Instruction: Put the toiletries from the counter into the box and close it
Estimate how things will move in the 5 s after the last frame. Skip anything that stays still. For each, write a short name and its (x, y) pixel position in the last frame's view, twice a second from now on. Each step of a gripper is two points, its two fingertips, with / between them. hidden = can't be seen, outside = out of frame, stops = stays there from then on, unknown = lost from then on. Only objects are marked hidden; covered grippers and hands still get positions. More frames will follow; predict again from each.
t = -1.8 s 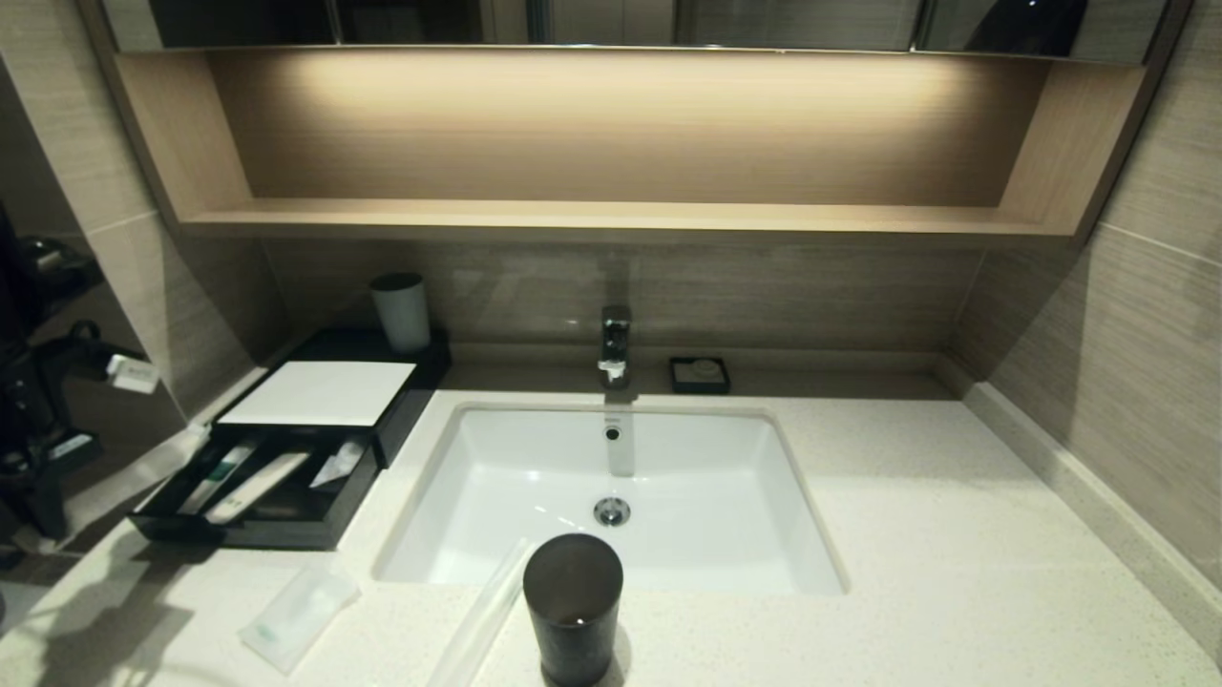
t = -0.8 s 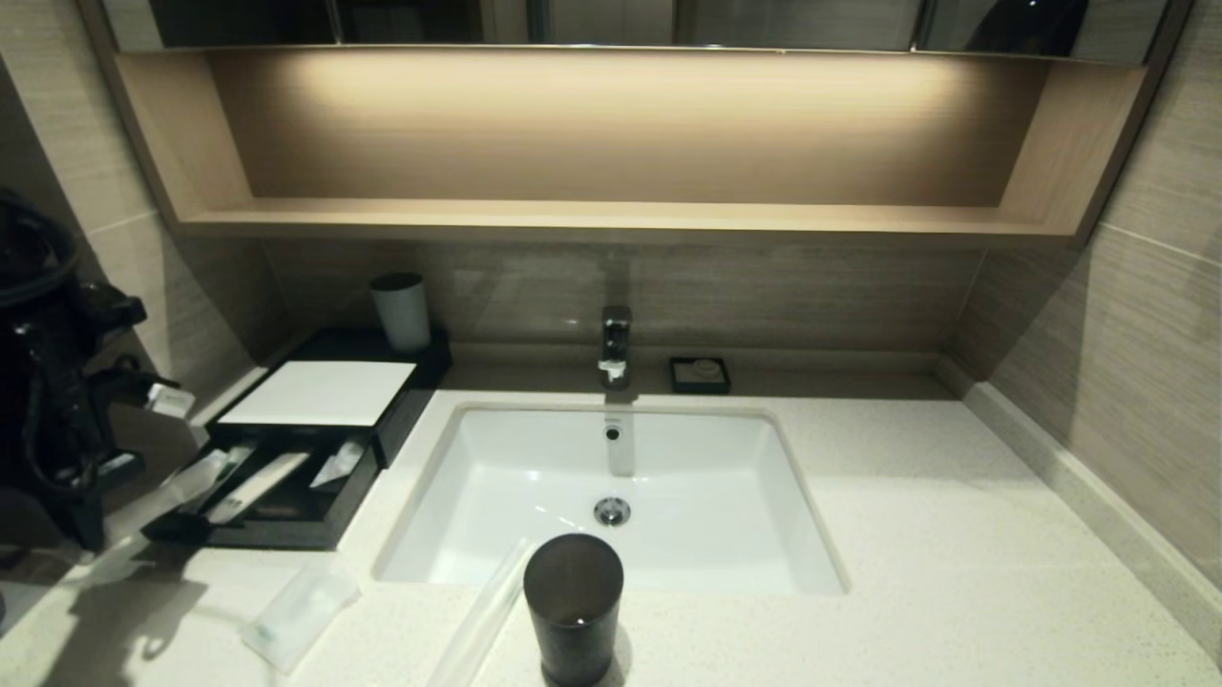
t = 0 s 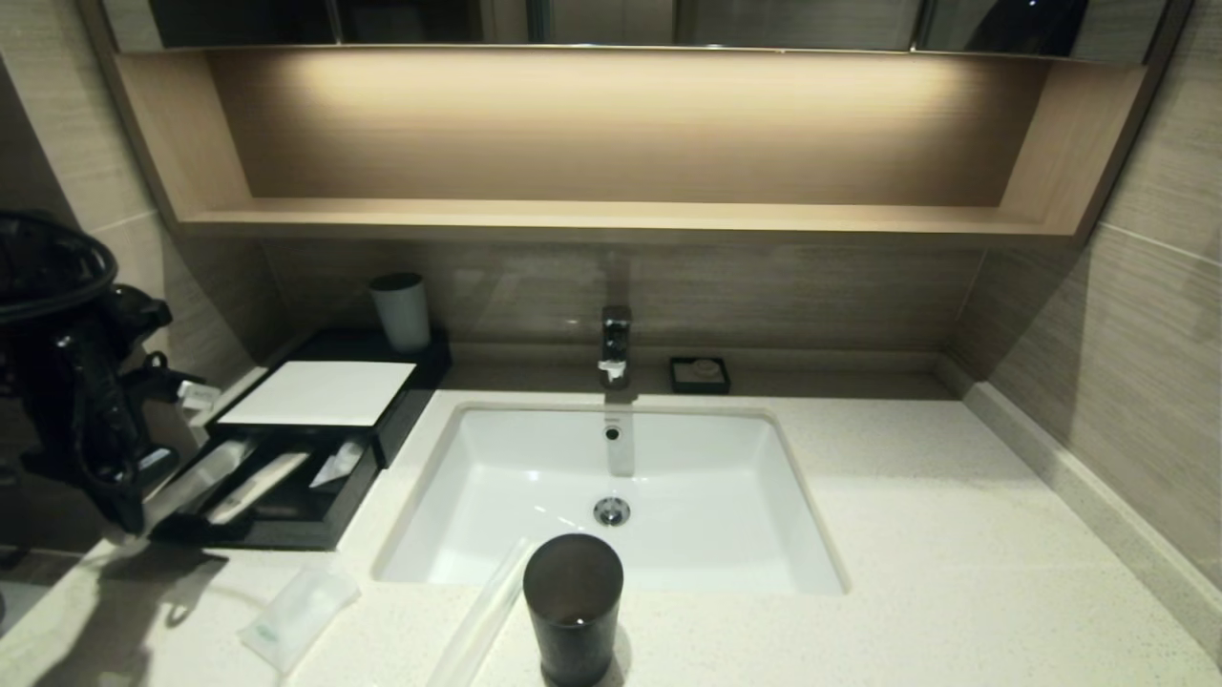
short translucent toiletry packet: (185, 489) (196, 483) (201, 478) (201, 477) (205, 475) (225, 481) (231, 484) (231, 485) (231, 485) (231, 485) hidden
robot's left gripper: (129, 531)/(131, 532) (152, 520)/(154, 520) (167, 508)/(169, 509) (182, 497)/(184, 498) (194, 491)/(196, 491) (188, 486)/(208, 492) (171, 469)/(229, 487) (174, 428)/(249, 447) (231, 471)/(249, 475) (282, 565)/(284, 566) (310, 645)/(311, 647)

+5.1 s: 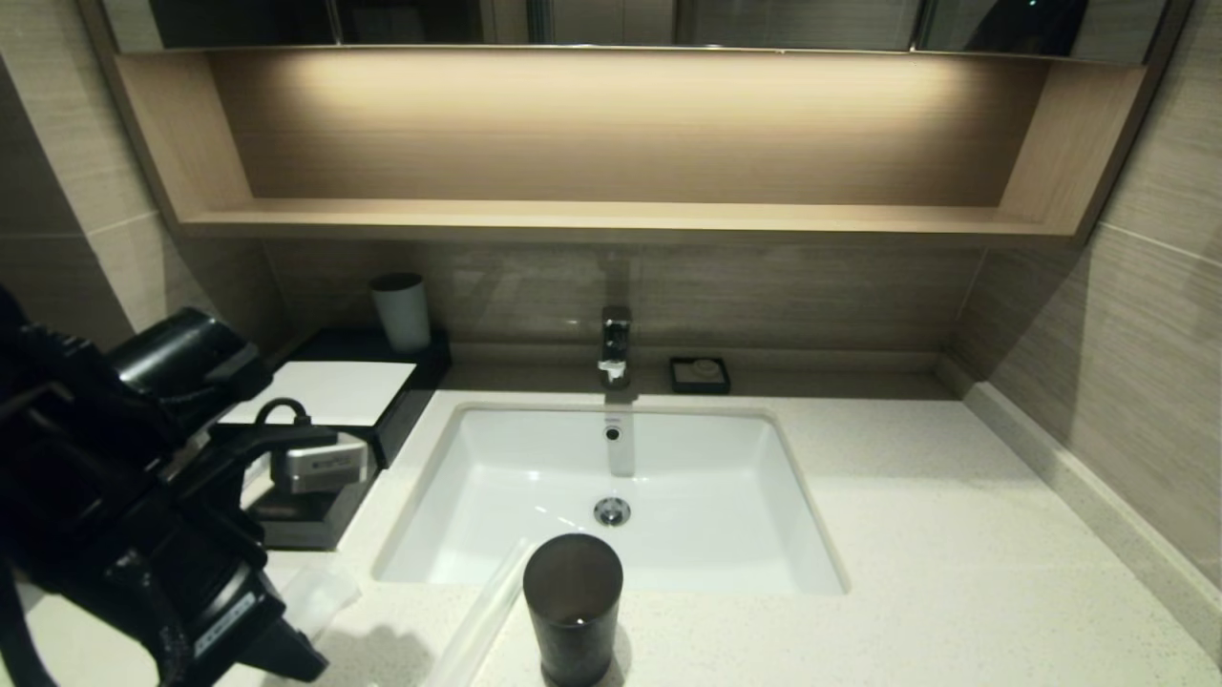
robot's left gripper: (314, 664)/(316, 666) outside outside outside (422, 676)/(425, 677) (440, 659)/(443, 660) (429, 646)/(431, 647) (442, 623)/(444, 623) (454, 611)/(456, 611) (465, 599)/(468, 599) (476, 587)/(478, 587)

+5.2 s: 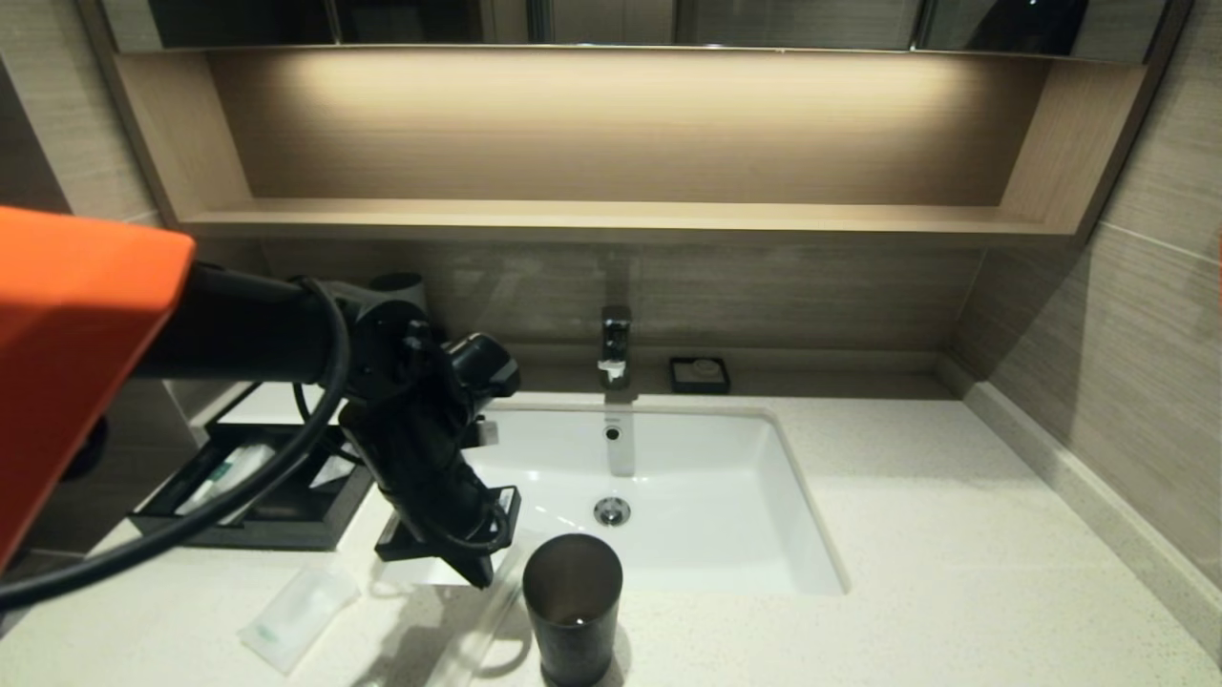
robot's left gripper: (481, 581)/(484, 581) (495, 557)/(498, 557) (505, 552)/(507, 552) (499, 556)/(518, 555) (477, 560)/(545, 557) (471, 561)/(555, 560) (466, 563)/(555, 566) (464, 567)/(554, 571) (461, 566)/(551, 572) (480, 568)/(530, 571) (500, 567)/(509, 568)

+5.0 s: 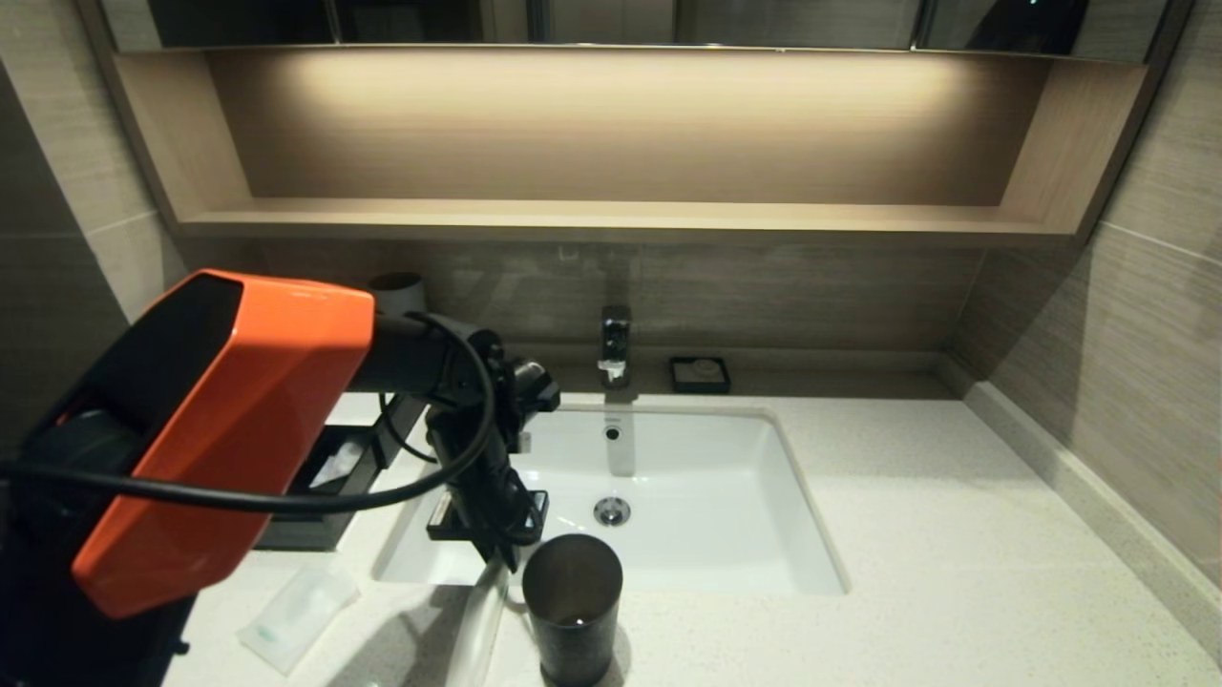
long wrapped toothbrush: (475, 630) (453, 611) (404, 584) (352, 547) (300, 509) (249, 474) (201, 482) (154, 490) (155, 494) (177, 509) (190, 522)
robot's left gripper: (500, 567)/(509, 568) (478, 536)/(487, 536) (439, 492)/(449, 493) (367, 445)/(378, 445) (311, 400)/(322, 399) (251, 379)/(263, 377) (194, 389)/(206, 387) (187, 404)/(198, 404) (207, 414)/(217, 416) (235, 431)/(244, 433) (248, 451)/(257, 453)

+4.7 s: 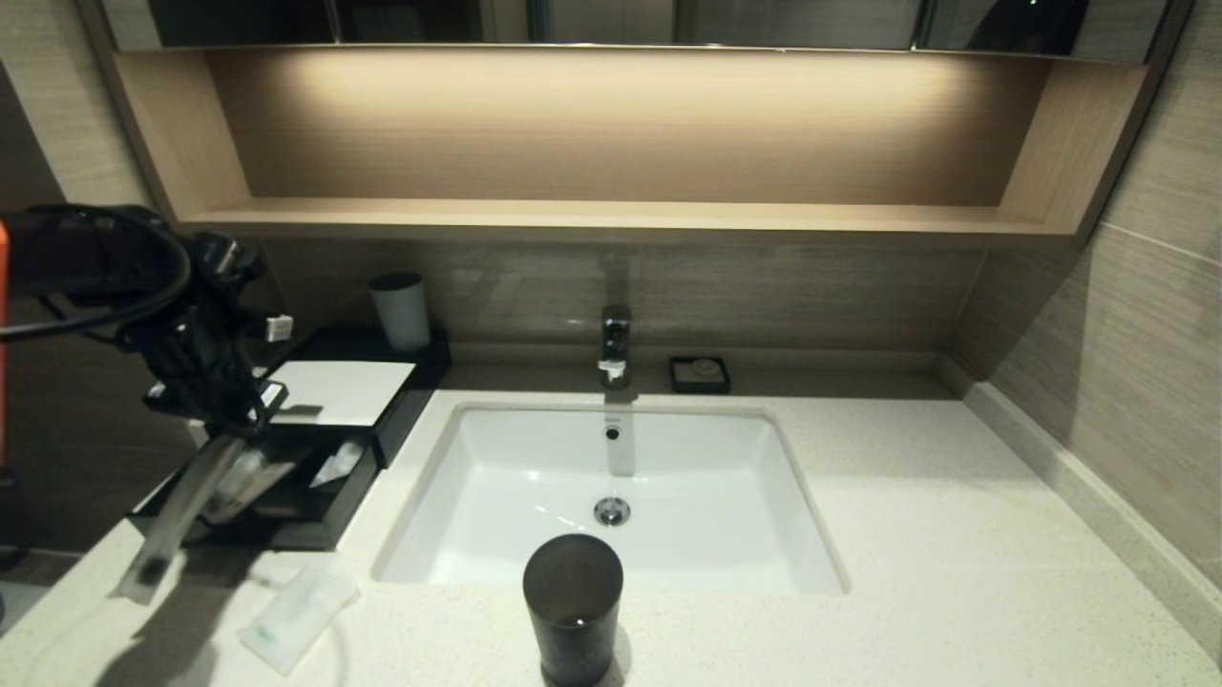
long wrapped toothbrush: (183, 513) (193, 525) (197, 529) (204, 534) (211, 539) (215, 534) (219, 528) stops
robot's left gripper: (241, 439)/(250, 441) (250, 454)/(259, 456) (254, 458)/(262, 460) (261, 463)/(269, 465) (259, 467)/(277, 471) (245, 454)/(303, 468) (215, 408)/(297, 424) (137, 412)/(203, 422) (75, 518)/(78, 518) (52, 596)/(56, 596) (56, 619)/(59, 619)

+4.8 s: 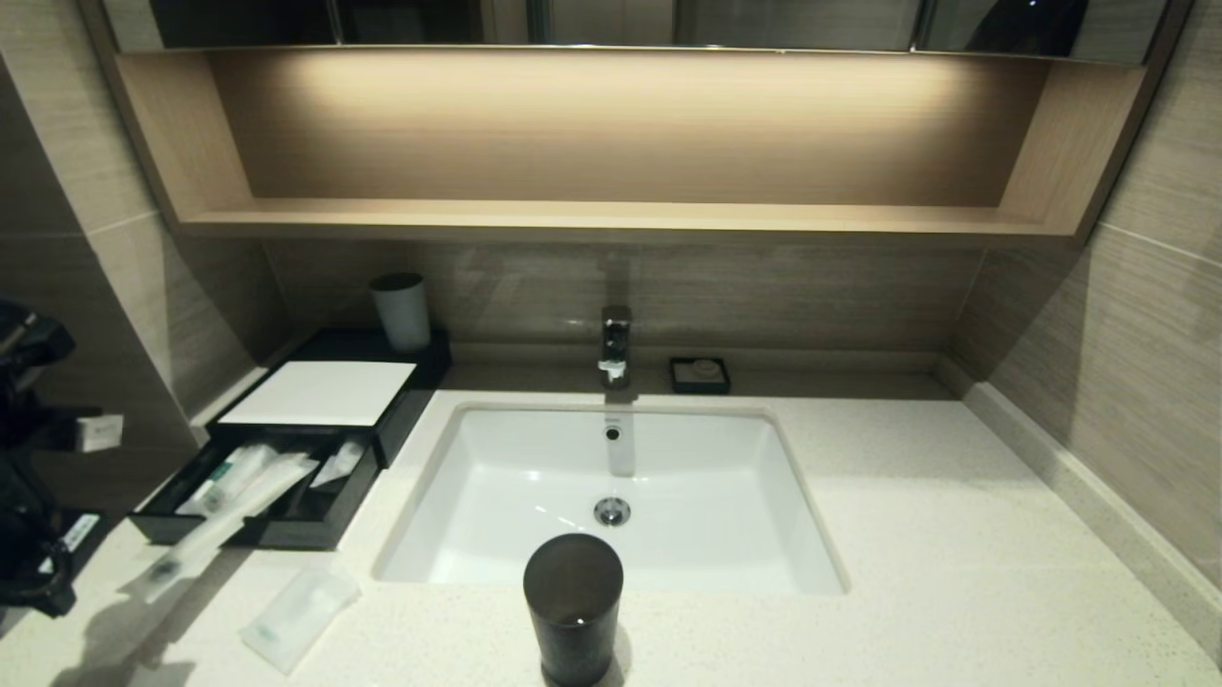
long wrapped toothbrush: (220, 525) (220, 525) (221, 525) (223, 524) (227, 521) (234, 516) (245, 506) (253, 500) (258, 497) (263, 493) (268, 491)
robot's left gripper: (53, 611)/(56, 612) (69, 629)/(72, 629) (93, 618)/(96, 618) (109, 606)/(113, 607) (130, 592)/(133, 592) (150, 584)/(153, 584) (177, 563)/(180, 563) (193, 556)/(196, 556) (210, 540)/(213, 540) (221, 528)/(223, 528) (229, 517)/(232, 517)

